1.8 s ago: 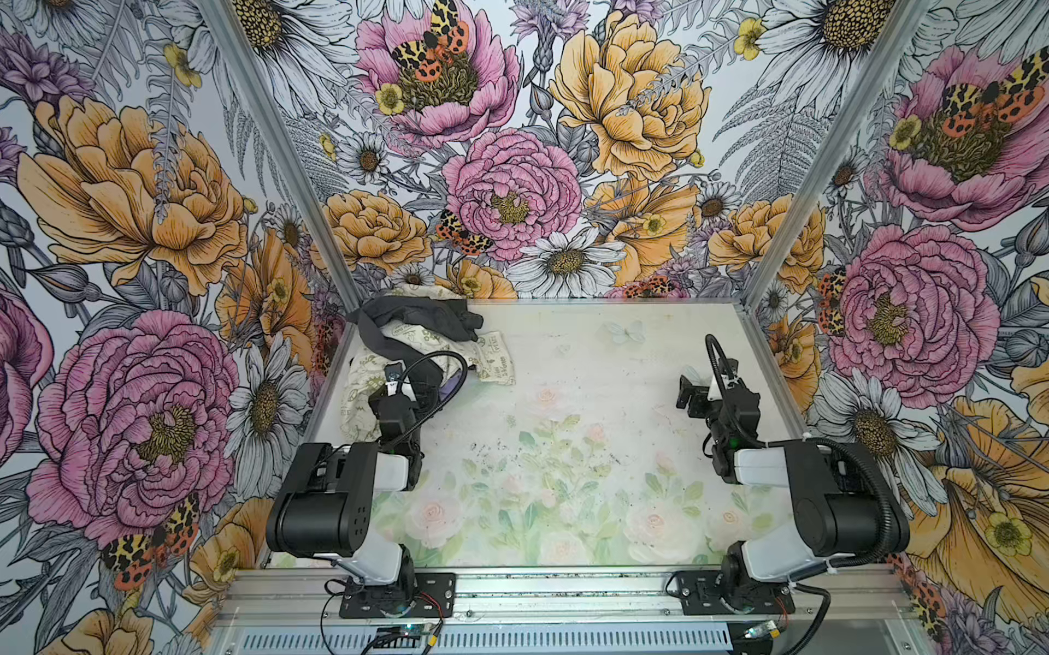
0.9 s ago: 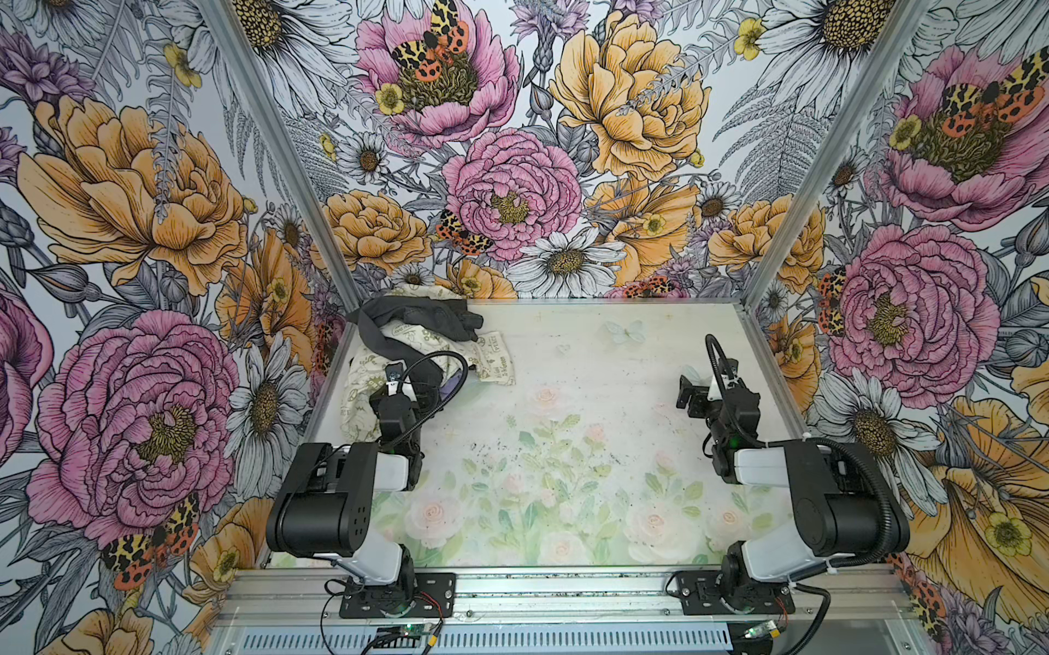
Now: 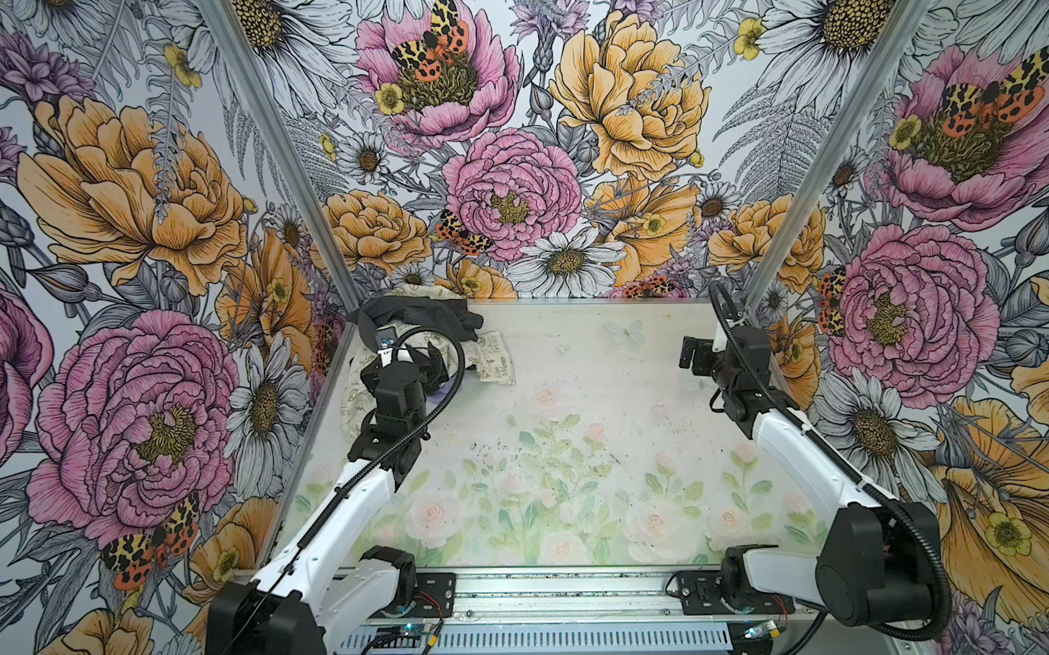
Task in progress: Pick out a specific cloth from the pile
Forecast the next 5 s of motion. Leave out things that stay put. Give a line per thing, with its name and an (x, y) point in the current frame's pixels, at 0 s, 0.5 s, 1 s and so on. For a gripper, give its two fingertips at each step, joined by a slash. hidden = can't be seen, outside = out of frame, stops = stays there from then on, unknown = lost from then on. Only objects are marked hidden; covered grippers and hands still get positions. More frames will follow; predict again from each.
robot's left gripper: (382, 357)/(429, 345) (402, 395)/(440, 369) (423, 429)/(448, 396) (427, 417)/(438, 395) (436, 408)/(445, 393) (439, 403)/(446, 391) (443, 407)/(447, 400) (444, 397)/(445, 396) (430, 372)/(430, 372) (417, 342)/(418, 341) (416, 312)/(417, 311)
robot's right gripper: (687, 339)/(733, 342) (690, 344)/(733, 351) (669, 334)/(709, 341) (664, 336)/(702, 345) (662, 338)/(700, 347) (661, 339)/(698, 348) (659, 337)/(696, 346) (658, 334)/(696, 343) (656, 328)/(693, 337) (650, 324)/(687, 331) (646, 320)/(683, 327)

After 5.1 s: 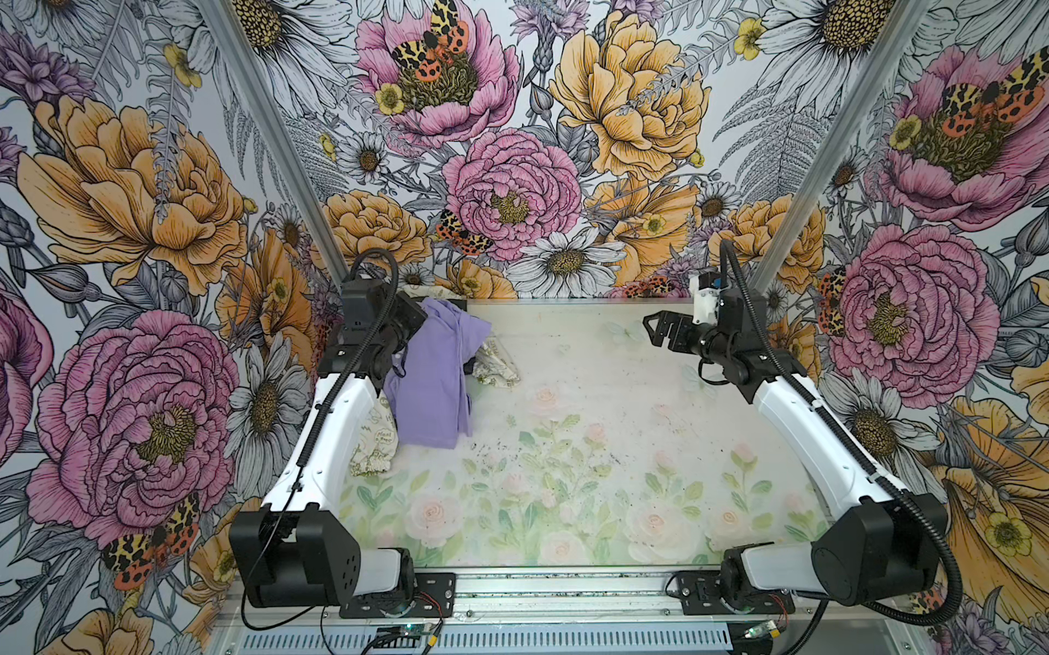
purple T-shirt: (433, 372) (438, 362) (451, 393) (451, 393) (451, 393) (453, 386) (458, 378) (470, 371) (486, 367) (504, 361) (522, 349)
robot's left gripper: (418, 307)/(418, 306) (423, 296)/(424, 295) (406, 307)/(429, 288) (422, 362)/(448, 346) (429, 382)/(448, 374) (443, 361)/(444, 360) (460, 299)/(461, 299) (484, 283)/(485, 283) (505, 282)/(506, 281) (513, 287)/(514, 287) (492, 280)/(508, 273)
robot's right gripper: (644, 320)/(681, 326) (619, 325)/(653, 328) (607, 331)/(640, 332) (607, 330)/(641, 331) (604, 332)/(638, 333) (605, 331)/(639, 333) (581, 334)/(615, 332) (534, 323)/(567, 317) (504, 313)/(536, 309) (512, 307)/(513, 307) (549, 285)/(550, 285)

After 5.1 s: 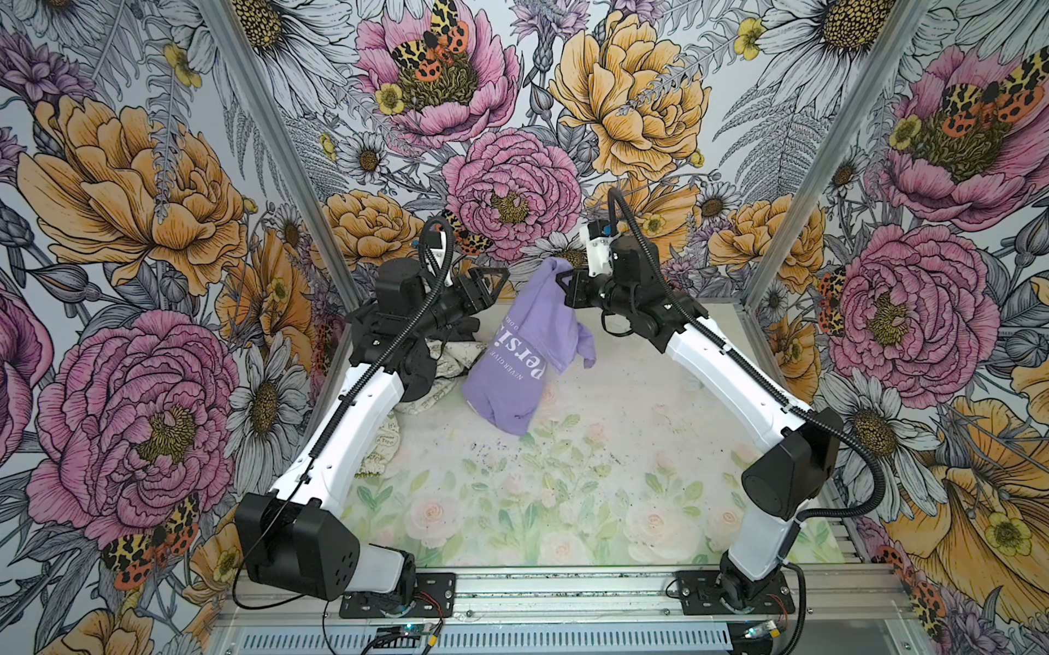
purple T-shirt: (526, 347) (608, 308) (670, 265) (675, 346) (679, 360) stops
robot's left gripper: (489, 280)/(508, 272) (485, 285)/(509, 275) (483, 284)/(509, 272) (494, 286)/(523, 274) (496, 287)/(526, 275) (485, 292)/(517, 278) (485, 292)/(517, 279) (473, 299)/(506, 285) (466, 304)/(500, 290) (428, 328)/(466, 314) (386, 367)/(429, 355)
robot's right gripper: (560, 276)/(562, 276) (634, 232)/(635, 232) (698, 196)/(699, 196) (706, 335)/(707, 336) (711, 393)/(721, 400) (715, 369)/(741, 387) (724, 339)/(744, 350) (705, 383)/(709, 385) (701, 405)/(707, 407) (703, 395)/(722, 402) (718, 344)/(752, 358)

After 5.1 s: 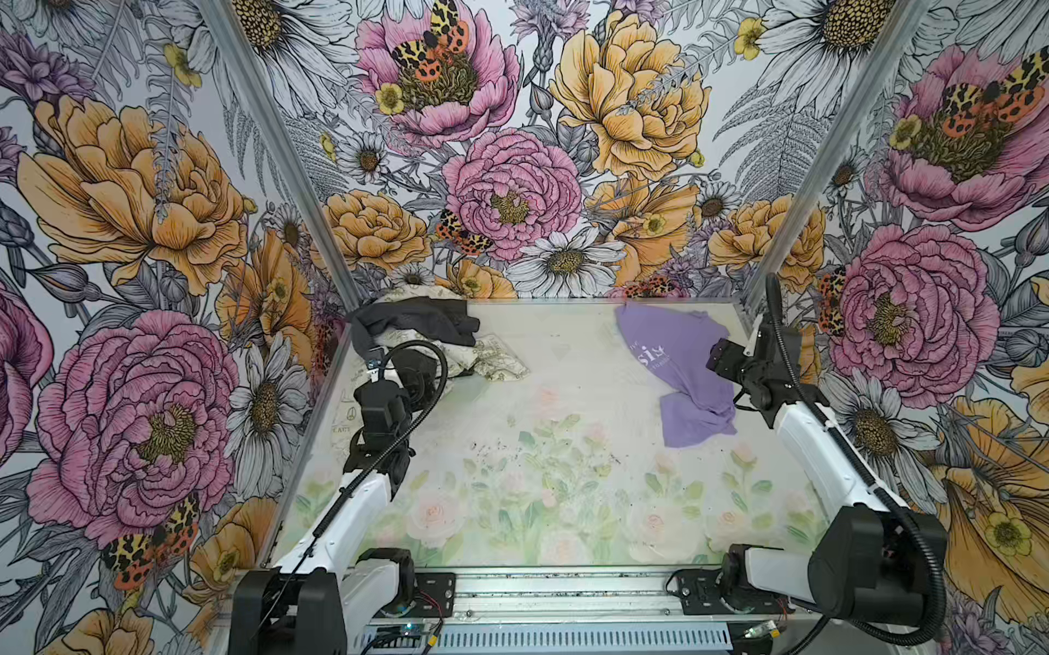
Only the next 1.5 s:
robot's right gripper: (714, 348)/(749, 363) (704, 368)/(745, 381) (695, 376)/(736, 384) (686, 379)/(728, 384)

